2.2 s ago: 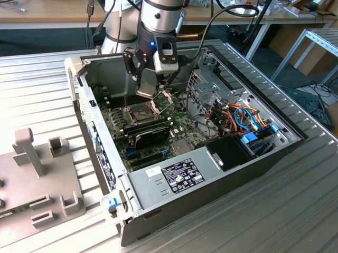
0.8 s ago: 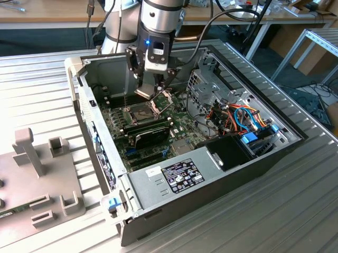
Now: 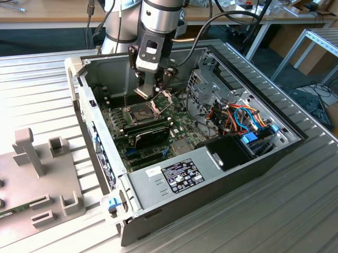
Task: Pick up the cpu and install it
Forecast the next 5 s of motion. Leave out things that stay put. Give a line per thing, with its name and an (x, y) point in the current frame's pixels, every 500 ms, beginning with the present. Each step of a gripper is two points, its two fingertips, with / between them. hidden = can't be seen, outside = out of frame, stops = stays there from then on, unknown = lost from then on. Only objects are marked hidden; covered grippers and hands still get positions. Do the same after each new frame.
square silver CPU: (146, 91) (145, 91) (145, 91) (145, 91) (145, 91) (144, 92) (143, 94) (143, 98) (144, 100) (144, 102) (144, 104)
gripper: (155, 93)/(142, 84) (154, 94)/(143, 84) (153, 94)/(144, 84) (152, 95)/(145, 84) (152, 95)/(145, 84) (152, 96)/(145, 85) (150, 98)/(143, 87) (149, 101)/(142, 90) (151, 103)/(144, 92) (151, 106)/(144, 95) (150, 108)/(144, 97)

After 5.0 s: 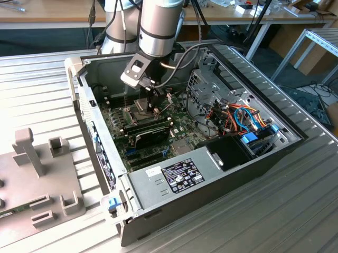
square silver CPU: (144, 104) (143, 106) (142, 107) (142, 108) (143, 109) stops
gripper: (150, 108)/(144, 97) (150, 108)/(144, 97) (148, 110)/(142, 100) (148, 111)/(142, 101) (148, 113)/(141, 103) stops

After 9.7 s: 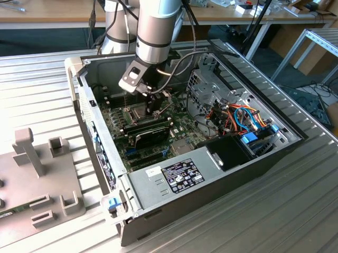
gripper: (149, 112)/(141, 99) (150, 109)/(141, 96) (150, 109)/(141, 95) (150, 109)/(141, 95) (148, 107)/(143, 99) (146, 103)/(145, 103) (145, 103)/(145, 103) (145, 103)/(145, 103) (144, 109)/(144, 109) stops

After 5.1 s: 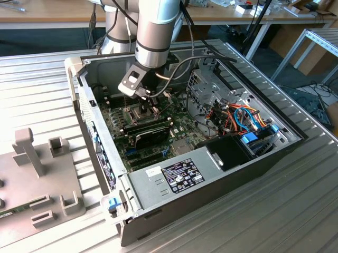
gripper: (144, 109)/(144, 109) (144, 110)/(144, 110) (144, 110)/(144, 110) (144, 105)/(144, 105) (146, 97)/(146, 96) (146, 93)/(146, 92) (147, 90)/(147, 90) (147, 90)/(147, 90) (147, 89)/(147, 89) (147, 88)/(147, 88) (150, 88)/(150, 88)

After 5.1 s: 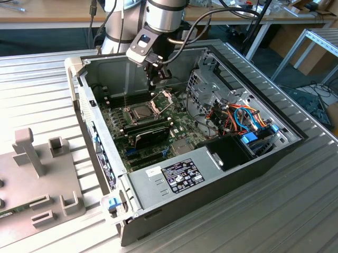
metal CPU socket load plate: (161, 102) (161, 102) (161, 102) (161, 102) (161, 102) (161, 102) (161, 102) (161, 102) (160, 103) (154, 106) (148, 108)
gripper: (152, 88)/(151, 87) (158, 86)/(158, 86) (165, 85)/(165, 85) (175, 83)/(175, 83) (178, 83)/(178, 82) (177, 86)/(177, 86) (176, 90)/(176, 90) (175, 93)/(175, 93) (174, 93)/(173, 93) (167, 95)/(167, 95) (157, 97)/(157, 97)

